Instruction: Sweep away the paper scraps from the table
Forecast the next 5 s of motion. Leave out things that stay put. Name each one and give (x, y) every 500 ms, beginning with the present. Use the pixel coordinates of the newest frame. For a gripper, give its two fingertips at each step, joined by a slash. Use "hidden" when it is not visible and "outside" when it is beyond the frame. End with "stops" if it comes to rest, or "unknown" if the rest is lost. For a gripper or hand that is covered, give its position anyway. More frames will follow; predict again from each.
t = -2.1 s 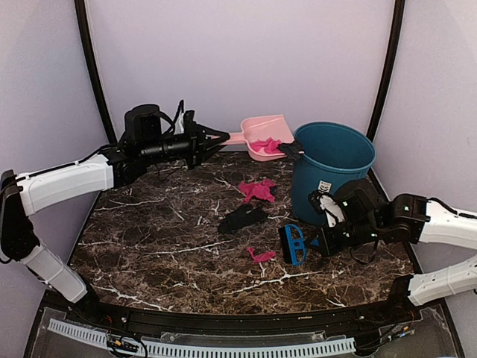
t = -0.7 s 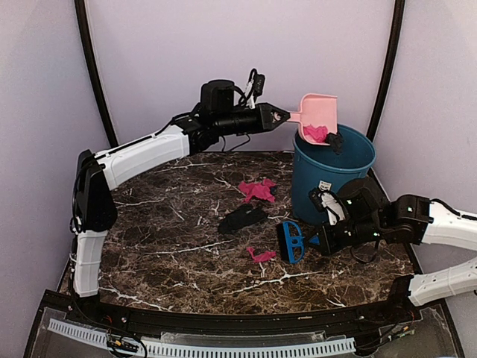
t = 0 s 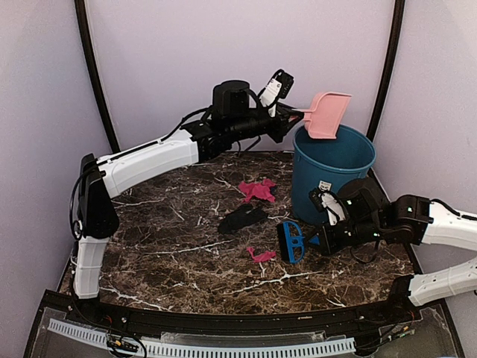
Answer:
pink dustpan: (325, 115) (275, 79) (225, 117) (205, 170) (186, 222) (190, 227) (196, 230) (204, 234) (211, 243) (214, 250) (214, 254)
blue hand brush: (294, 242) (293, 234) (284, 221) (269, 205) (255, 189) (246, 198) (238, 208) (232, 219) (234, 230) (245, 227) (257, 224)
large black paper scrap: (242, 219) (242, 219) (242, 219) (242, 219) (242, 219) (233, 222) (223, 226) (216, 235) (218, 246) (226, 249) (234, 250)
robot's left gripper: (298, 112)/(301, 115) (250, 84)/(254, 86) (187, 130)/(191, 129) (158, 192)/(162, 191) (160, 222)/(163, 220) (170, 230)/(173, 227) (172, 231)/(175, 228) (176, 235)/(179, 232) (182, 242)/(185, 240) (184, 249)/(186, 247) (181, 252)/(184, 251)
robot's right gripper: (306, 240)/(307, 240) (305, 234)/(306, 234) (299, 223)/(300, 222) (279, 196)/(281, 196) (263, 192)/(264, 192) (258, 198)/(259, 197) (247, 206)/(248, 206) (240, 216)/(241, 215) (242, 228)/(243, 227) (251, 227)/(251, 226) (271, 220)/(272, 219)

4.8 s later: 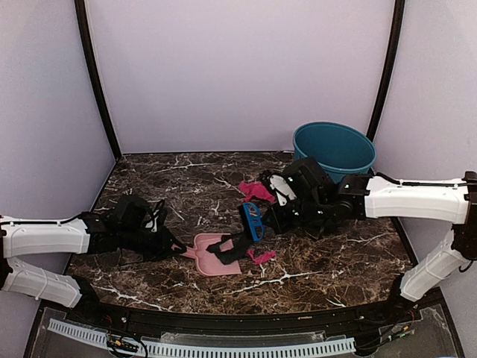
pink dustpan: (214, 254) (214, 254) (214, 254) (214, 254) (215, 254) (218, 255) (225, 259) (232, 264) (240, 266) (245, 263) (248, 251)
blue hand brush: (254, 222) (262, 228) (275, 226) (289, 227) (297, 240) (289, 249) (272, 252) (264, 248) (270, 236) (281, 221) (292, 201)
large black paper scrap: (232, 249) (240, 253) (249, 255) (254, 257) (255, 260) (251, 261) (241, 262) (236, 265) (245, 269) (257, 265) (271, 252)
small pink paper scrap: (261, 255) (261, 255) hidden (262, 255) (262, 255) (258, 255) (251, 257) (246, 260) (254, 261) (271, 257) (276, 252)
robot's left gripper: (182, 252)/(184, 251) (182, 251)/(185, 250) (183, 251)/(186, 250) (183, 250)/(186, 249) (183, 248)/(186, 247) (190, 246)/(193, 246) (194, 250)/(197, 249) (202, 255)/(205, 254) (208, 256)/(210, 254) (211, 254)/(213, 252) (212, 247)/(213, 244)
robot's right gripper: (264, 220)/(265, 219) (279, 225)/(280, 225) (287, 225)/(288, 224) (297, 228)/(298, 227) (309, 235)/(311, 234) (295, 248)/(296, 248) (278, 248)/(279, 247) (270, 246)/(271, 246) (279, 232)/(280, 232) (289, 221)/(290, 220) (298, 201)/(299, 201)

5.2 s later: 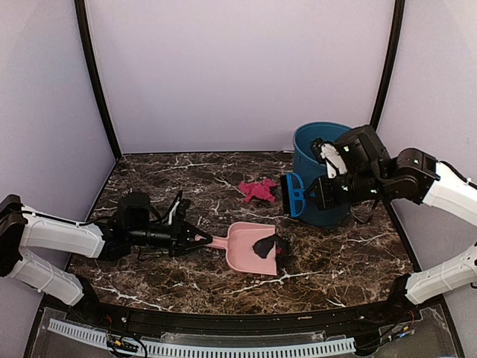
pink dustpan: (249, 247) (238, 242) (212, 256) (221, 260) (230, 265) (238, 269) (242, 269) (245, 269) (250, 255) (252, 244) (253, 237)
blue hand brush: (296, 195) (305, 203) (309, 238) (296, 244) (282, 249) (270, 254) (270, 252) (276, 245) (281, 230) (287, 218) (290, 213)
large black paper scrap: (275, 248) (275, 265) (276, 265) (268, 267) (259, 269) (251, 272) (249, 269) (251, 265) (254, 252) (258, 240) (257, 232)
small pink paper scrap: (278, 251) (276, 251) (267, 254) (260, 255) (253, 257) (248, 258) (247, 259) (249, 259) (249, 240) (253, 223) (253, 215)
robot's left gripper: (210, 242)/(211, 240) (201, 235)/(202, 233) (183, 247)/(186, 245) (202, 246)/(205, 244) (206, 251)/(209, 250) (209, 257)/(211, 255) (212, 257)/(214, 256) (213, 258)/(215, 256) (216, 249)/(216, 246) (213, 238)/(214, 235) (214, 233)/(214, 230)
robot's right gripper: (307, 193)/(308, 193) (316, 200)/(317, 200) (317, 235)/(319, 235) (312, 245)/(313, 245) (290, 248)/(291, 248) (277, 249)/(278, 249) (276, 247)/(277, 246) (284, 240)/(285, 239) (287, 229)/(289, 229) (300, 213)/(301, 213) (303, 212)/(304, 211)

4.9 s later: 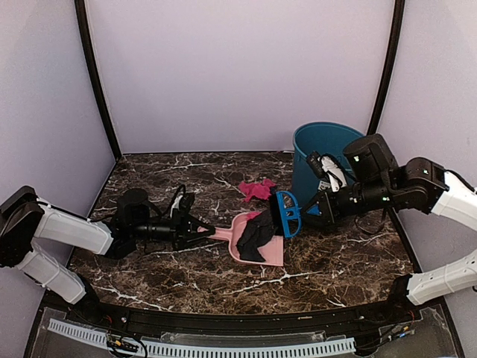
pink dustpan: (253, 238) (252, 225) (252, 208) (252, 188) (253, 168) (274, 139) (304, 133) (311, 124) (312, 117) (314, 112) (265, 90)
blue hand brush: (289, 213) (293, 211) (298, 203) (303, 190) (308, 178) (325, 158) (355, 148) (366, 146) (369, 144) (370, 142) (342, 137)
large black paper scrap: (257, 233) (256, 223) (257, 207) (260, 187) (263, 167) (285, 138) (317, 134) (324, 133) hidden hidden hidden
small pink paper scrap: (253, 216) (253, 205) (252, 190) (250, 173) (248, 155) (264, 134) (294, 129) (304, 122) hidden hidden hidden
robot's left gripper: (214, 234)/(214, 231) (212, 225)/(212, 222) (209, 216)/(209, 213) (206, 204)/(205, 201) (209, 181)/(208, 177) (231, 146)/(230, 142) (272, 138)/(272, 134) (280, 123)/(281, 121) (290, 125)/(293, 125) (291, 110)/(295, 112) (239, 93)/(243, 94)
robot's right gripper: (302, 212)/(303, 211) (308, 209)/(309, 208) (310, 207)/(311, 207) (311, 202)/(312, 201) (320, 181)/(321, 181) (337, 161)/(338, 160) (367, 151)/(369, 151) (378, 153)/(379, 153) (383, 147)/(384, 147) (381, 148)/(382, 149) (356, 143)/(357, 143)

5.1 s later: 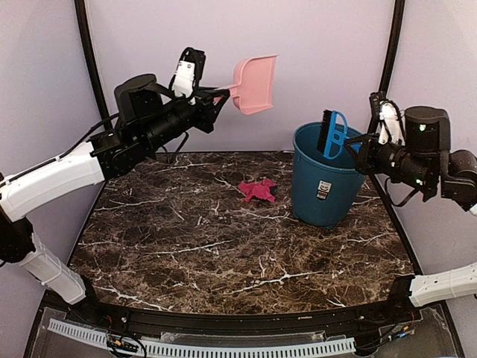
pink dustpan: (252, 85) (197, 128) (177, 187) (184, 218) (189, 230) (190, 231) (192, 237) (198, 241) (201, 245) (208, 246) (215, 247)
blue hand brush: (335, 136) (280, 141) (257, 154) (261, 168) (259, 185) (252, 196) (241, 211) (239, 198) (260, 210) (245, 230) (239, 238)
large pink paper scrap: (257, 190) (257, 190) (257, 190) (257, 190) (255, 192) (246, 200) (231, 225) (227, 236) (227, 236) (225, 237) (217, 239)
dark blue paper scrap: (273, 190) (273, 190) (273, 190) (273, 190) (271, 192) (266, 200) (248, 223) (239, 235) (238, 235) (233, 245) (223, 249)
robot's left gripper: (223, 91)/(227, 93) (166, 132)/(170, 132) (150, 197)/(153, 196) (161, 217)/(164, 215) (164, 226)/(167, 224) (164, 230)/(166, 227) (165, 237)/(168, 235) (169, 242)/(172, 240) (172, 246)/(174, 243) (179, 246)/(181, 244) (185, 246)/(187, 244)
robot's right gripper: (346, 142)/(347, 142) (284, 135)/(285, 135) (265, 154)/(266, 154) (269, 160)/(270, 160) (265, 175)/(266, 174) (256, 193)/(256, 192) (243, 210)/(243, 209) (247, 196)/(248, 195) (265, 208)/(266, 207) (248, 228)/(249, 228) (247, 236)/(248, 236)

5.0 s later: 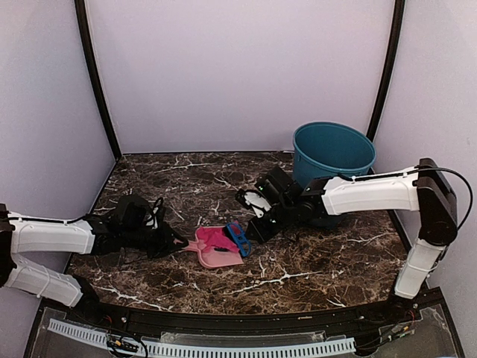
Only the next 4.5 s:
pink dustpan: (215, 247) (222, 248) (223, 246) (230, 233) (233, 216) (236, 178) (249, 148) (270, 125) (290, 117) (310, 108)
blue hand brush: (239, 239) (246, 236) (251, 225) (255, 222) (268, 193) (320, 171) (355, 149) (371, 139) stops
large pink paper scrap: (217, 239) (221, 240) (225, 236) (231, 229) (239, 218) (245, 182) (258, 155) (282, 135) (302, 133) (321, 131)
dark blue paper scrap: (223, 249) (227, 251) (237, 247) (288, 270) stops
robot's left gripper: (185, 246)/(187, 244) (191, 248)/(192, 246) (190, 242)/(192, 240) (193, 234)/(194, 232) (193, 221)/(194, 219) (195, 188)/(195, 185) (203, 157)/(203, 154) (239, 129)/(239, 125) (285, 116)/(287, 114) (287, 111)/(290, 112)
robot's right gripper: (247, 236)/(248, 236) (256, 236)/(257, 235) (262, 223)/(263, 222) (268, 222)/(269, 221) (283, 195)/(284, 194) (334, 174)/(335, 173) (377, 150)/(378, 150) (383, 147)/(384, 148) (388, 148)/(389, 148) (388, 147)/(389, 148)

